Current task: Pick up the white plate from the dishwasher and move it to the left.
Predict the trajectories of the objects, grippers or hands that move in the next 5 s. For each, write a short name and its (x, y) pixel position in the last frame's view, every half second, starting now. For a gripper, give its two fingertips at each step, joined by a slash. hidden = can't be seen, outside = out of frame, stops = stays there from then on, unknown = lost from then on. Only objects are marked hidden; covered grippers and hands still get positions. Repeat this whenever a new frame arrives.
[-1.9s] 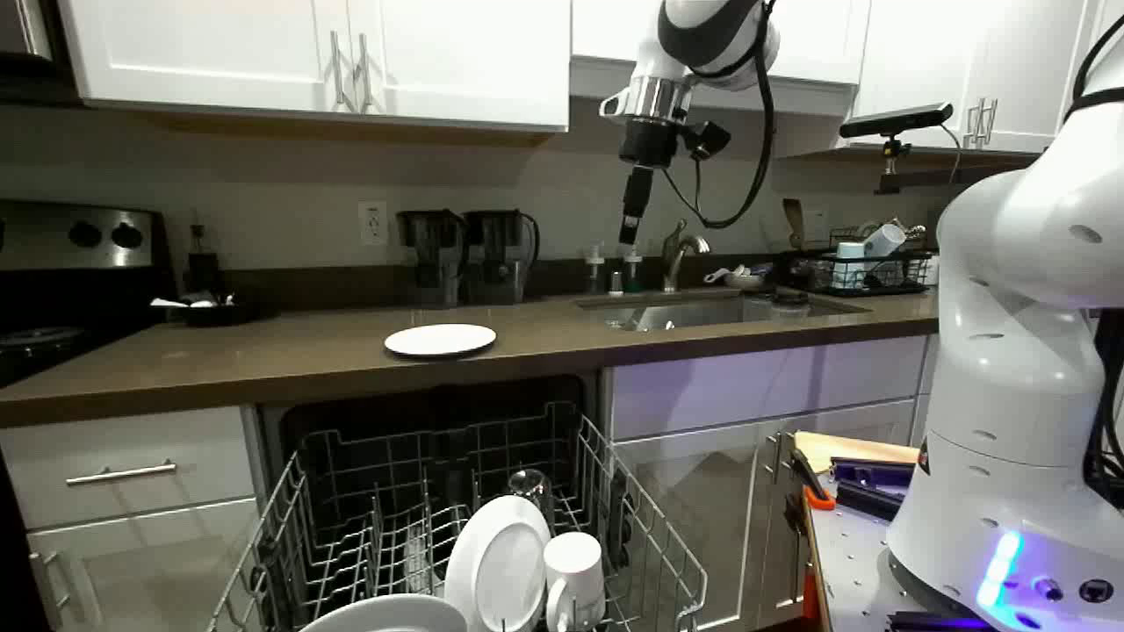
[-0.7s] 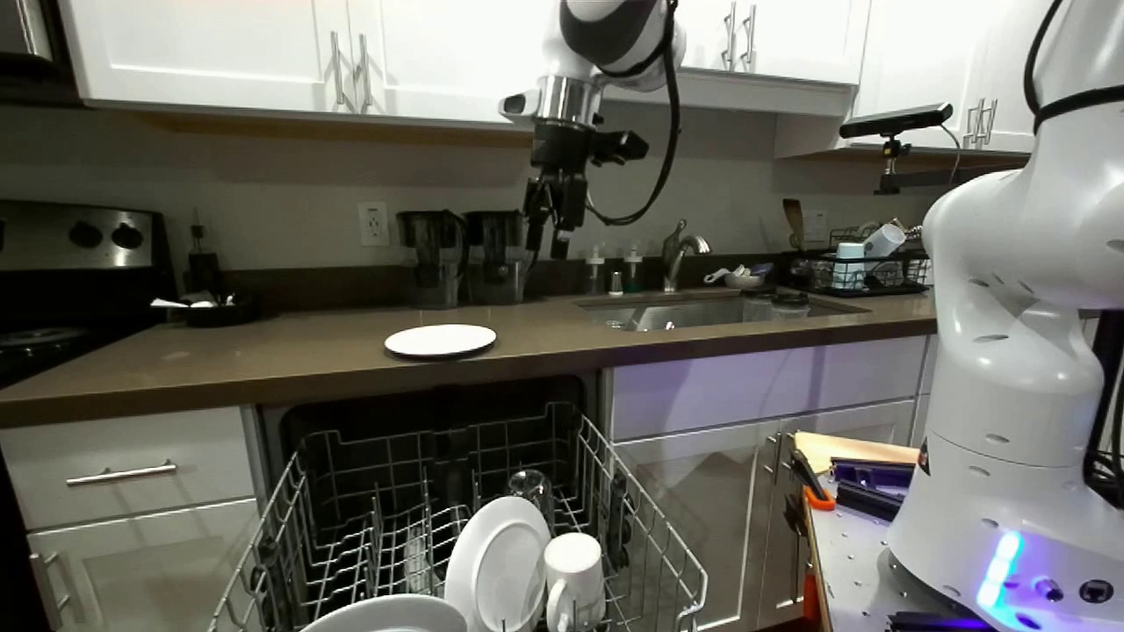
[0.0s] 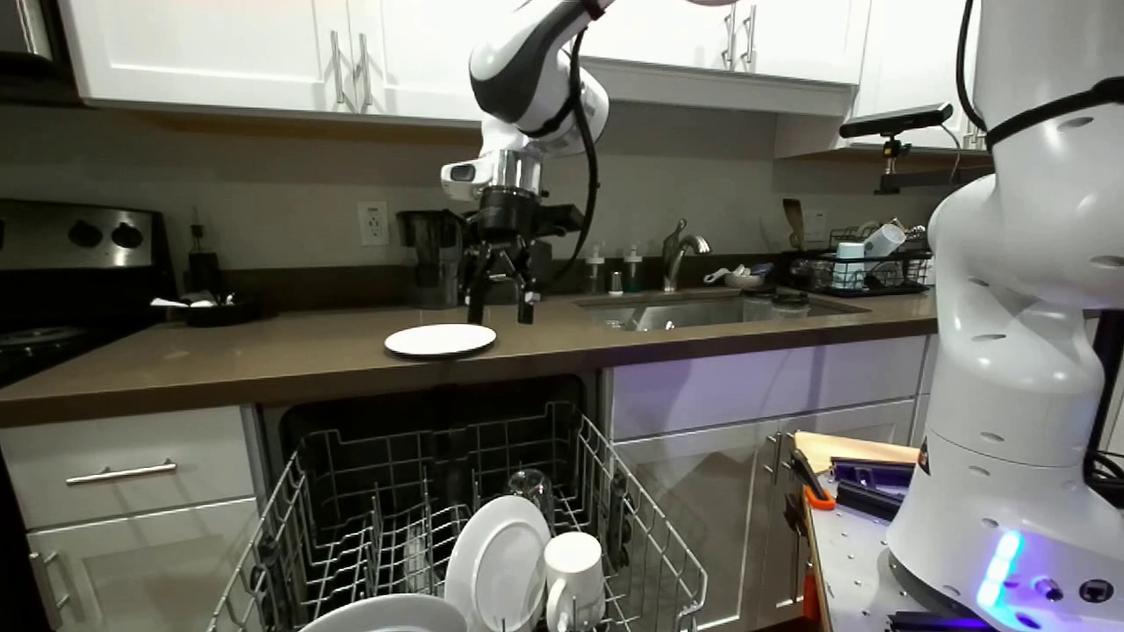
small white plate: (497, 571) (497, 571) (497, 571) (497, 571) (497, 571) (497, 571) (497, 571) (499, 569) (505, 566) (508, 557) (508, 547)
gripper: (478, 325)/(523, 324) (493, 378)/(537, 366) (491, 402)/(527, 395) (478, 405)/(514, 401) (476, 455)/(513, 452) (468, 505)/(504, 502) (469, 540)/(500, 538) (491, 540)/(507, 537) (504, 525)/(507, 523) (504, 513)/(507, 512) (502, 499)/(505, 498)

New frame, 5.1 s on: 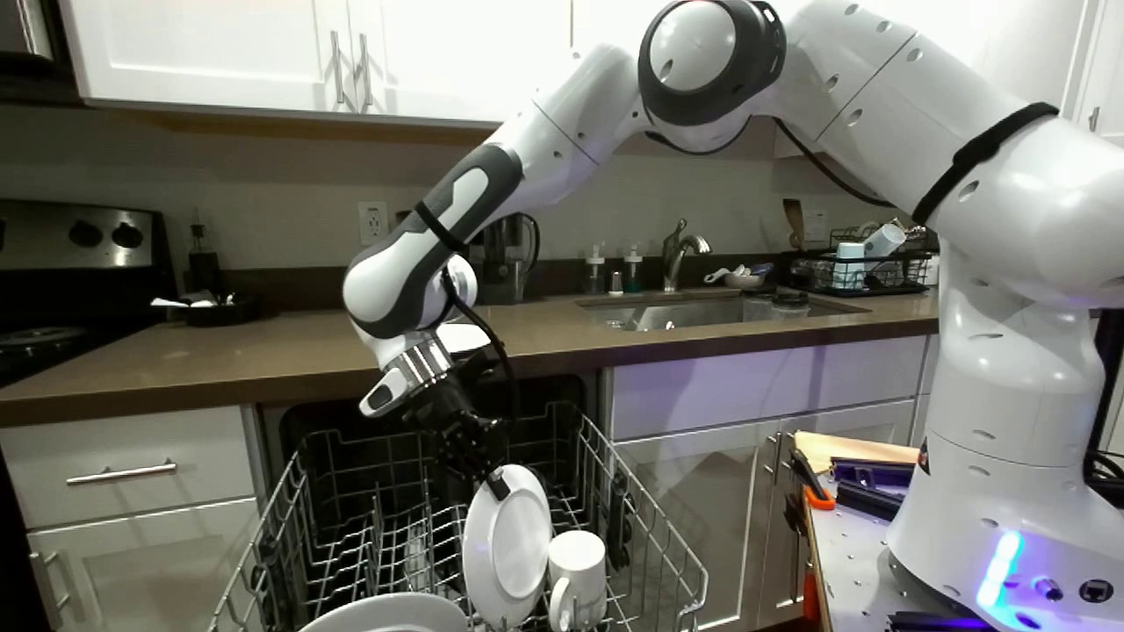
small white plate: (508, 546) (506, 539) (508, 532) (508, 529) (509, 513) (507, 502) (506, 499) (499, 504) (474, 506) (446, 506) (426, 512)
gripper: (502, 498)/(505, 497) (500, 492)/(503, 490) (501, 482)/(505, 480) (500, 479)/(503, 477) (501, 465)/(504, 463) (500, 452)/(504, 450) (498, 449)/(502, 447) (493, 455)/(496, 453) (472, 457)/(475, 456) (446, 457)/(449, 456) (425, 464)/(428, 464)

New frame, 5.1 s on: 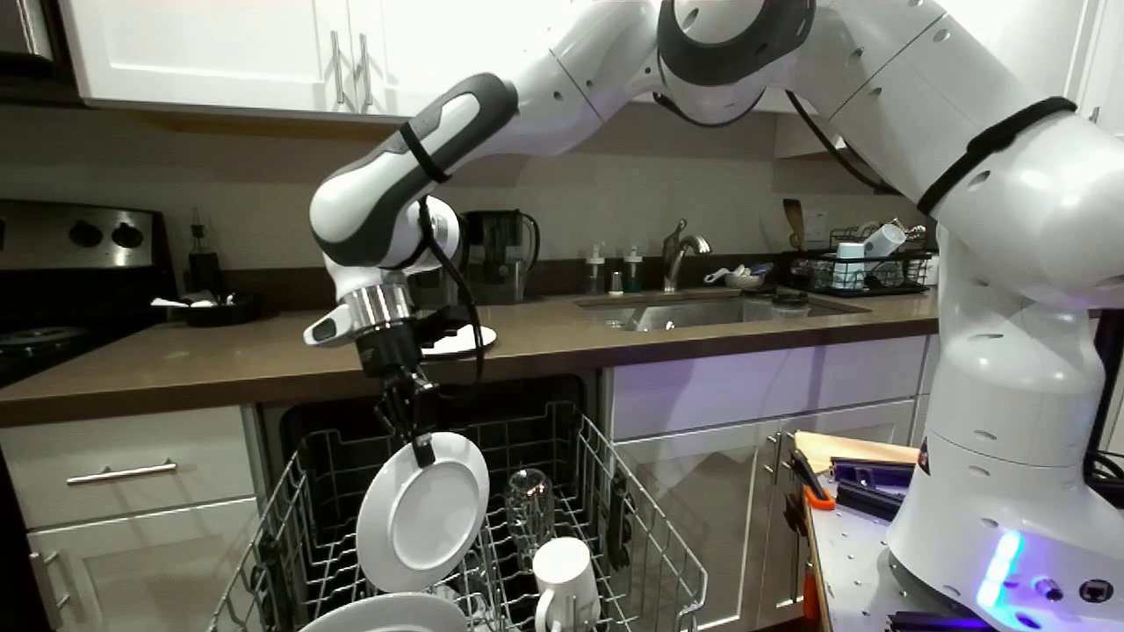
small white plate: (423, 513) (420, 516) (417, 520) (407, 513) (393, 499) (386, 494) (384, 510) (365, 513) (366, 523) (367, 534) (367, 542)
gripper: (425, 465)/(428, 464) (426, 475)/(428, 475) (419, 478)/(421, 478) (412, 469)/(414, 469) (392, 447)/(393, 448) (386, 448)/(387, 448) (384, 465)/(384, 465) (362, 468)/(362, 469) (361, 468)/(361, 469) (364, 490)/(364, 491) (362, 500)/(362, 501)

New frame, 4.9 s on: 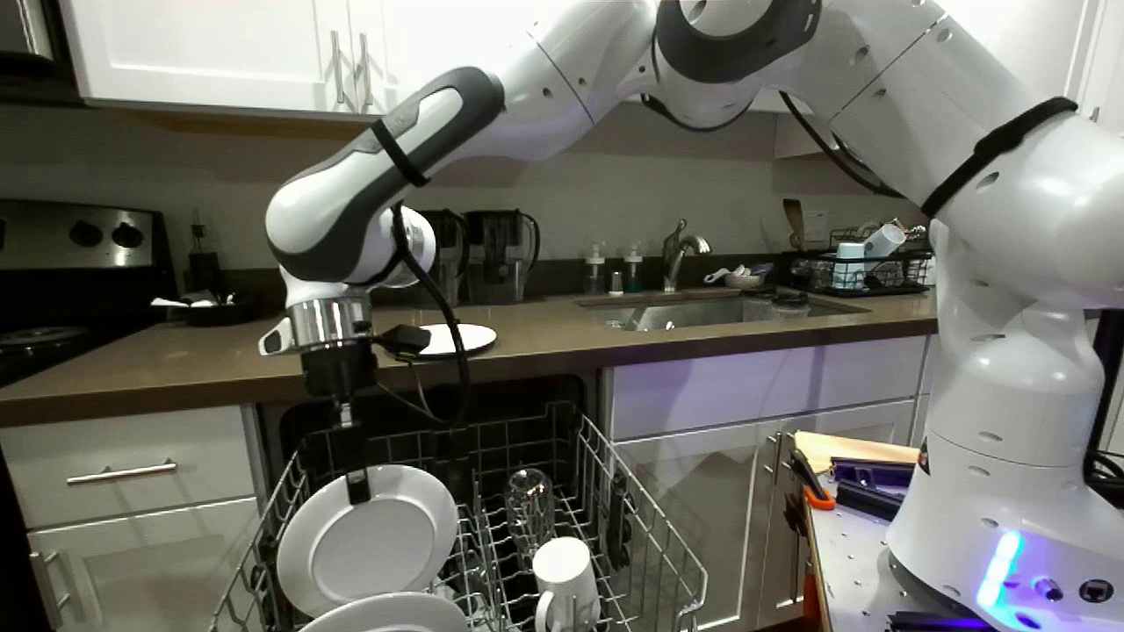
small white plate: (367, 542) (367, 542) (367, 542) (369, 544) (376, 548) (386, 552) (396, 555) (401, 560) stops
gripper: (362, 500)/(362, 501) (362, 500)/(362, 501) (362, 500)/(362, 501) (362, 500)/(362, 501) (354, 510)/(353, 512) (343, 530)/(341, 533) (370, 522)/(368, 525) (381, 529)/(379, 532) stops

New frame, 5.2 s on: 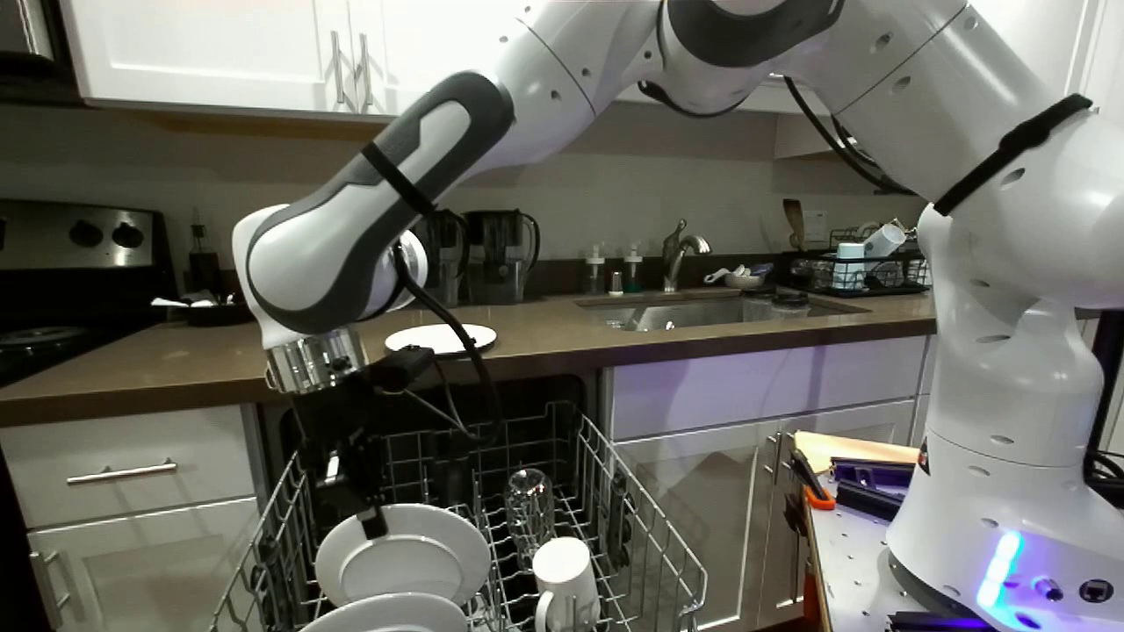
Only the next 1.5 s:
small white plate: (402, 564) (375, 579) (348, 595) (366, 600)
gripper: (382, 530)/(380, 533) (385, 523)/(383, 527) (385, 504)/(383, 507) (388, 505)/(386, 508)

